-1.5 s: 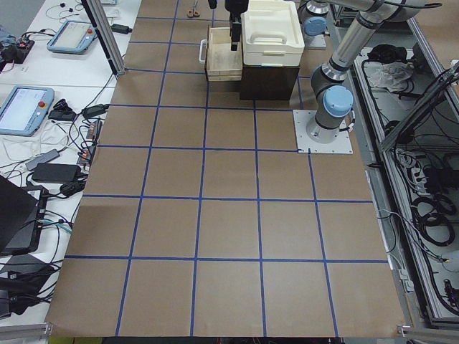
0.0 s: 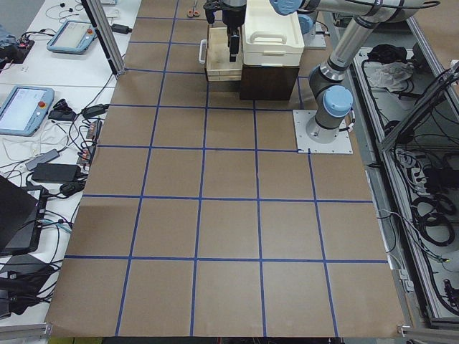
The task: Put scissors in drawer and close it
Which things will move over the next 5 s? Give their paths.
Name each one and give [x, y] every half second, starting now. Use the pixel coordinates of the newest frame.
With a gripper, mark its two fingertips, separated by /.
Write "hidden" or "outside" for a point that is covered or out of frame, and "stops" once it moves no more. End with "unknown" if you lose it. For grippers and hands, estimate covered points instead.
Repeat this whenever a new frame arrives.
robot's left gripper: [233, 62]/[231, 48] [231, 65]/[229, 51] [227, 68]/[225, 54] [220, 60]/[219, 46] [217, 57]/[218, 43] [222, 56]/[222, 41] [222, 55]/[223, 41] stops
robot's right gripper: outside outside outside outside [202, 2]/outside [200, 4]/[188, 2] [199, 6]/[187, 4] [199, 7]/[188, 5] [196, 7]/[191, 6] [195, 1]/[191, 0] outside

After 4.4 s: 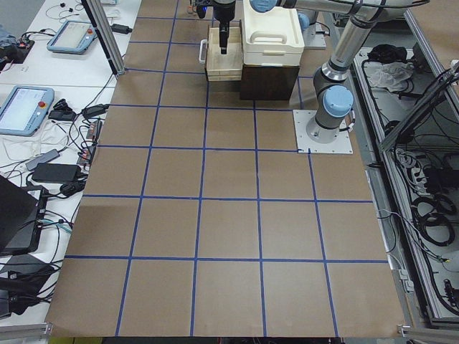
orange-handled scissors: [193, 5] hidden hidden hidden hidden [217, 44] [218, 48] [220, 53] [222, 58] stops
robot's right gripper: [195, 3]/[191, 3] outside outside [207, 1]/[202, 1] [215, 19]/[210, 19] [219, 37]/[214, 37] [221, 45]/[215, 45] [224, 49]/[219, 49] [226, 49]/[217, 49] [227, 39]/[210, 35] [217, 23]/[207, 14]

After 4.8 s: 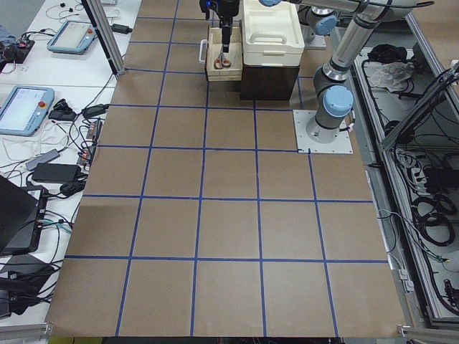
robot's left gripper: [226, 53]/[227, 41] [226, 53]/[227, 40] [226, 53]/[227, 40] [226, 53]/[227, 40] [226, 53]/[227, 41] [224, 55]/[225, 42] [200, 58]/[199, 45] [187, 56]/[186, 44] [181, 54]/[181, 42] [185, 61]/[186, 49] [191, 63]/[192, 51]
robot's right gripper: [222, 30]/[208, 22] [212, 8]/outside outside outside outside outside stops

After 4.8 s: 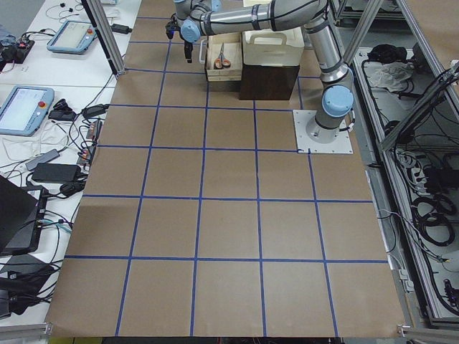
orange-handled scissors: [222, 58] [222, 58] [224, 58] [227, 58] [230, 58] [232, 57] hidden hidden hidden hidden hidden
wooden drawer with white handle: [224, 54] [224, 54] [226, 54] [230, 54] [232, 53] [236, 53] [244, 52] [252, 52] [257, 52] stops
robot's left gripper: [190, 63]/[191, 51] [192, 65]/[193, 54] [196, 69]/[197, 58] [206, 61]/[206, 49] [208, 55]/[208, 43] [200, 57]/[201, 46] [214, 61]/[216, 50] [232, 61]/[233, 51] [232, 58]/[233, 48] [215, 46]/[218, 35] [216, 31]/[219, 19]

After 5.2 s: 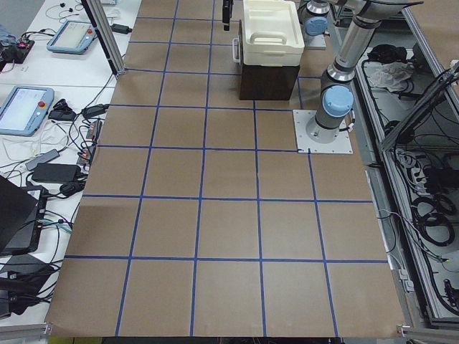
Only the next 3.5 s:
robot's left gripper: [229, 33]/[231, 21] [239, 51]/[239, 38] [224, 50]/[224, 36] [218, 48]/[218, 34] [220, 47]/[221, 33] [223, 48]/[224, 33] stops

